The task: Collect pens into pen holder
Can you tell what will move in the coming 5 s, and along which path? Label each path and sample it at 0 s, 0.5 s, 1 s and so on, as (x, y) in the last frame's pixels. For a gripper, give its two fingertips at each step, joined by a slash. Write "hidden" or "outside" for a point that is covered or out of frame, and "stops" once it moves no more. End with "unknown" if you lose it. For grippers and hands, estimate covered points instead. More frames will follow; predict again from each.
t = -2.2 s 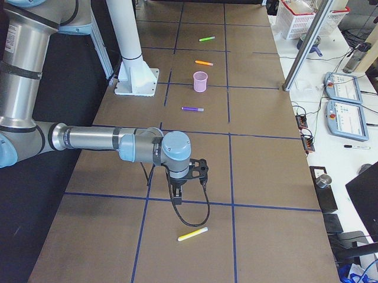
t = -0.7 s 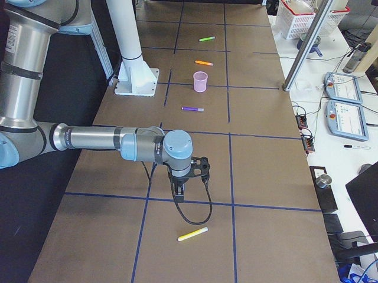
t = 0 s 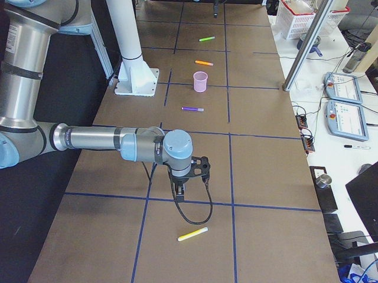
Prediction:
green highlighter pen: (207, 39) (207, 39) (207, 39) (207, 39) (207, 39) (208, 38) (213, 37) (217, 35) (219, 41) (219, 50) (211, 63)
robot's left gripper: (214, 15)/(214, 20) (210, 29)/(211, 35) (208, 37)/(209, 41) (209, 40)/(210, 43) (209, 40)/(210, 43) (209, 40)/(209, 43) (209, 41)/(210, 42) (217, 38)/(217, 39) (225, 41)/(225, 42) (223, 52)/(222, 52) (214, 64)/(214, 65)

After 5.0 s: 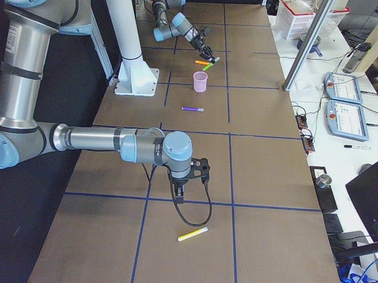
green highlighter pen: (211, 64) (205, 71) (201, 78) (201, 80) stops
robot's left gripper: (214, 64)/(213, 65) (209, 72)/(208, 74) (207, 72)/(205, 76) (207, 69)/(203, 75) (206, 64)/(202, 71) (205, 54)/(203, 60) (207, 43)/(206, 49) stops
robot's right gripper: (180, 178)/(180, 199) (180, 179)/(180, 200) (180, 179)/(180, 200) (180, 178)/(180, 199) (180, 178)/(180, 199) (181, 181)/(181, 202) (190, 197)/(193, 218) (196, 212)/(200, 232) (200, 216)/(206, 234) (199, 219)/(204, 236) (196, 220)/(201, 236)

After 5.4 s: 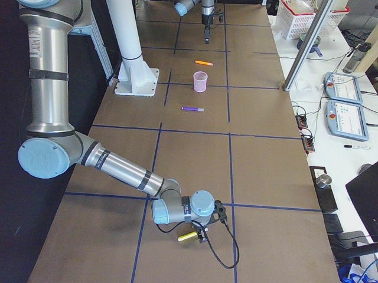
yellow highlighter pen: (193, 234) (193, 234) (193, 234) (193, 234) (193, 234) (194, 235) (202, 215) (214, 185) (226, 156) (228, 125) (225, 93)
robot's right gripper: (195, 221)/(200, 237) (194, 223)/(199, 238) (194, 226)/(198, 239) (194, 228)/(197, 239) (194, 229)/(197, 239) (196, 232)/(197, 235) (204, 222)/(205, 225) (221, 195)/(222, 198) (231, 156)/(232, 159) (235, 120)/(235, 123) (230, 90)/(230, 92)

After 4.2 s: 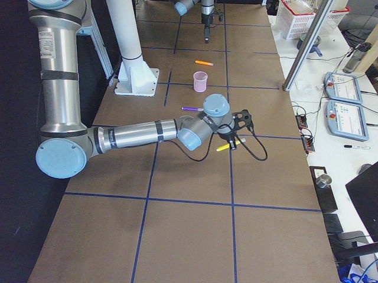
yellow highlighter pen: (231, 145) (227, 113) (223, 82) (213, 72) (205, 67) (204, 72) (202, 78) (202, 80) stops
robot's left gripper: (206, 40)/(206, 46) (206, 40)/(206, 46) (206, 41)/(206, 46) (206, 41)/(206, 46) (206, 41)/(206, 46) (206, 41)/(206, 46) (206, 41)/(206, 46) (206, 41)/(206, 46) (206, 42)/(206, 48) (206, 49)/(205, 56) (208, 58)/(207, 65)
robot's right gripper: (233, 142)/(234, 145) (234, 109)/(235, 112) (226, 81)/(226, 84) (211, 65)/(211, 68) (206, 64)/(206, 66) (204, 68)/(204, 71) (202, 66)/(202, 71) (201, 61)/(200, 73) (202, 66)/(199, 78) (200, 76)/(197, 86) (201, 79)/(199, 90)

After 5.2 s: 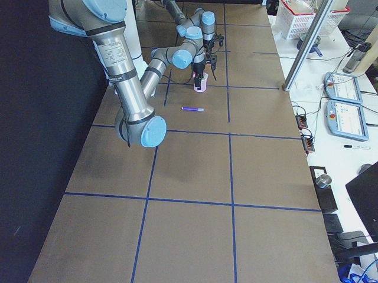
orange highlighter pen: (204, 63) (204, 63) (204, 63) (204, 63) (204, 63) (204, 63) (208, 57) (210, 54) (209, 59) (208, 64) (206, 68)
robot's left gripper: (208, 60)/(207, 66) (207, 62)/(205, 68) (206, 64)/(205, 67) (206, 64)/(205, 67) (206, 65)/(205, 67) (206, 65)/(206, 67) (208, 61)/(208, 63) (211, 56)/(211, 57) (207, 62)/(206, 63) (209, 66)/(208, 68) (210, 70)/(209, 71)

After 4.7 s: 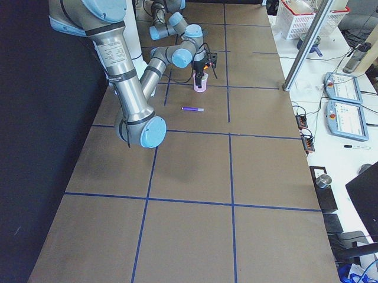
orange highlighter pen: (207, 66) (206, 70) (205, 74) (203, 78) stops
robot's left gripper: (210, 68)/(209, 69) (210, 72)/(209, 73) (211, 71)/(209, 74) (211, 67)/(204, 73) (213, 62)/(207, 68) (214, 48)/(210, 55) (212, 42)/(209, 49) stops
robot's right gripper: (202, 77)/(200, 88) (202, 78)/(200, 89) (202, 78)/(200, 89) (203, 78)/(201, 89) (202, 78)/(201, 89) (202, 80)/(200, 91) (200, 86)/(198, 96) (199, 94)/(197, 103) (201, 98)/(199, 107) (200, 103)/(199, 110) (200, 105)/(199, 111)

